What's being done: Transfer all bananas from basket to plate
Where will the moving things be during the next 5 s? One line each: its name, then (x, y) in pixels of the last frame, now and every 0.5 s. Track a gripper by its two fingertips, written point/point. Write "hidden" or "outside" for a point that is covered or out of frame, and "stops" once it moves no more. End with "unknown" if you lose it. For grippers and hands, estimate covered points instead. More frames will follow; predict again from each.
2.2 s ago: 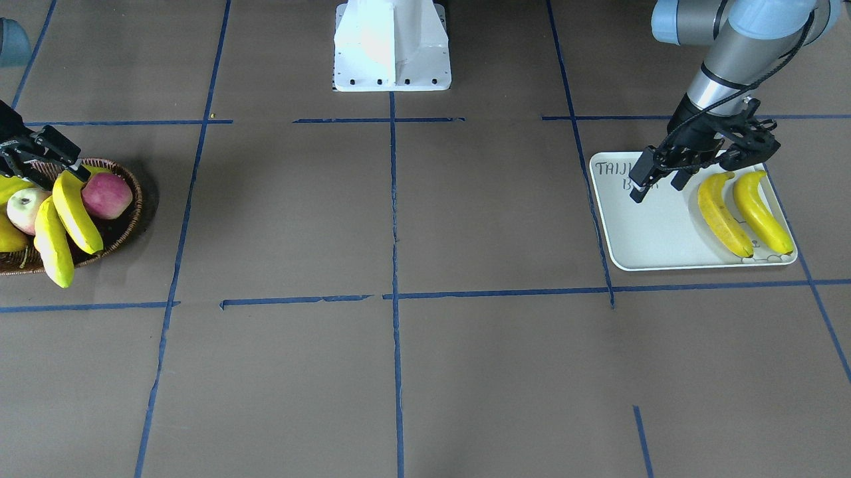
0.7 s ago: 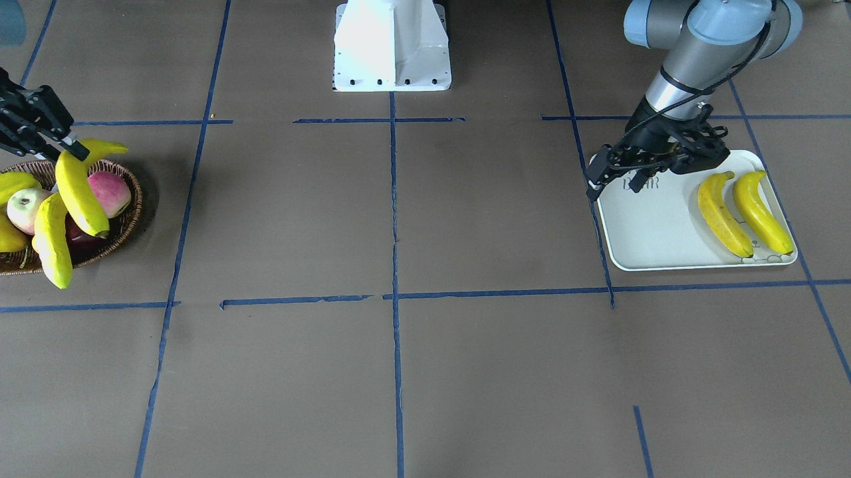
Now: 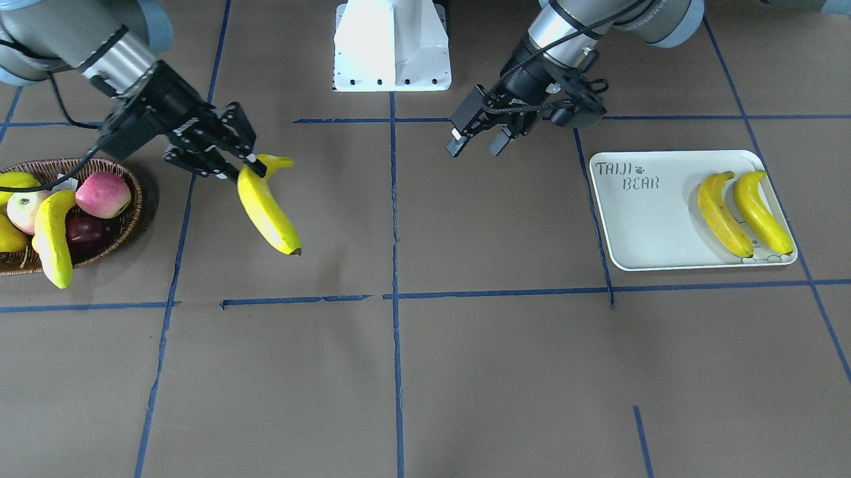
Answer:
yellow banana: (266, 206) (348, 176) (385, 159) (391, 151) (393, 150) (435, 166) (513, 196) (579, 209) (636, 211) (693, 212) (703, 217)
robot's left gripper: (491, 155)/(453, 156) (441, 144)/(401, 143) (421, 155)/(380, 156) (407, 152)/(367, 152) (389, 156)/(375, 156) (395, 161)/(381, 161) (476, 205)/(462, 208) (625, 220)/(611, 223) (681, 211)/(668, 216) (700, 221)/(688, 227) (709, 224)/(683, 235)
robot's right gripper: (261, 172)/(245, 182) (365, 145)/(346, 155) (383, 121)/(365, 131) (383, 116)/(366, 127) (385, 111)/(364, 124) (391, 88)/(348, 117) (372, 59)/(329, 92) (357, 69)/(314, 100) (354, 79)/(311, 107) (349, 84)/(306, 112) (335, 94)/(291, 120)

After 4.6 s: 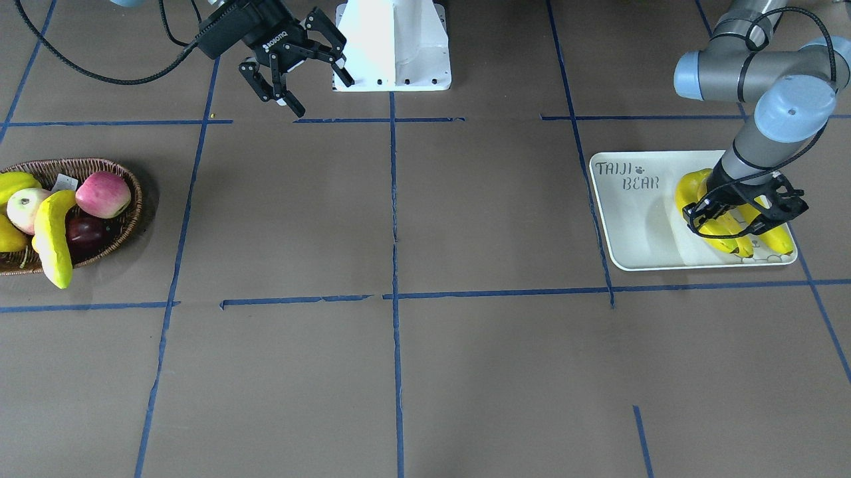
greenish-yellow banana: (53, 239) (53, 239) (53, 239) (53, 239) (53, 239) (53, 239) (53, 239) (24, 212) (48, 191) (141, 173) (263, 154)
robot's left gripper: (703, 223)/(690, 229) (711, 221)/(676, 235) (668, 207)/(629, 218) (595, 188)/(556, 197) (573, 185)/(534, 193) (572, 186)/(533, 194) (573, 186)/(534, 194) (573, 186)/(534, 194) (564, 186)/(525, 193) (521, 177)/(482, 180) (483, 161)/(445, 156)
robot's right gripper: (348, 85)/(305, 112) (321, 101)/(277, 126) (193, 132)/(145, 151) (60, 167)/(9, 186) (45, 192)/outside (72, 203)/(25, 220) (67, 208)/(42, 218) (42, 191)/(23, 199) (34, 154)/(14, 165) (199, 158)/(181, 168) (344, 127)/(327, 138)

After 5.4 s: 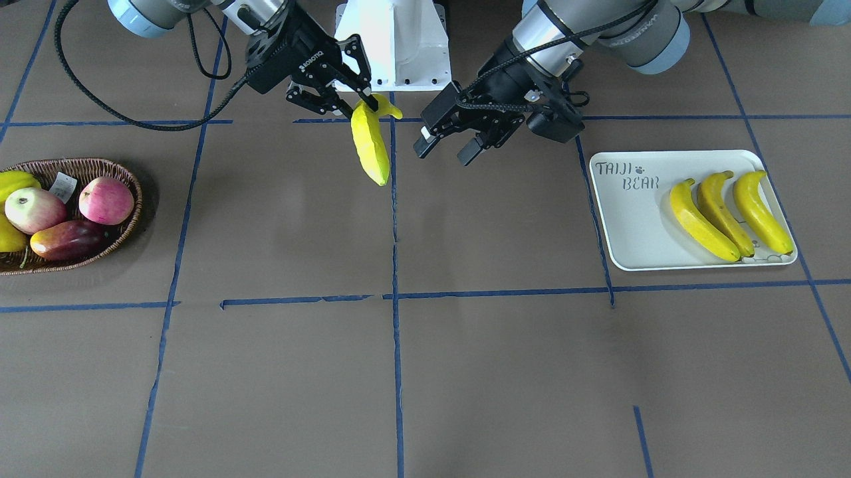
greenish-yellow banana: (371, 138) (380, 134) (388, 130) (387, 129) (406, 146) (458, 192) (569, 217) (652, 219) (674, 215) (670, 216) (666, 218)
robot's left gripper: (456, 163)/(416, 155) (421, 148)/(378, 139) (402, 139)/(362, 129) (381, 136)/(365, 132) (384, 140)/(368, 136) (437, 201)/(422, 203) (577, 243)/(564, 250) (667, 233)/(654, 240) (674, 230)/(661, 237) (666, 221)/(643, 234) (673, 213)/(636, 232)
robot's right gripper: (375, 105)/(358, 117) (386, 93)/(371, 105) (389, 91)/(373, 103) (391, 89)/(374, 102) (398, 65)/(359, 98) (396, 57)/(356, 92) (384, 58)/(343, 92) (289, 108)/(236, 130) (160, 159)/(97, 178) (103, 172)/(38, 193) (43, 182)/outside

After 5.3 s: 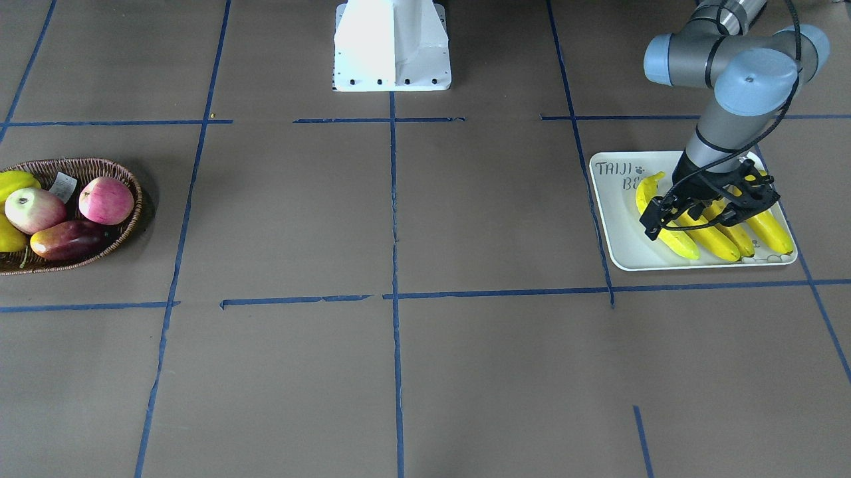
robot's left gripper: (691, 220)/(651, 237) (799, 221)/(745, 228) outside outside outside outside outside outside stops

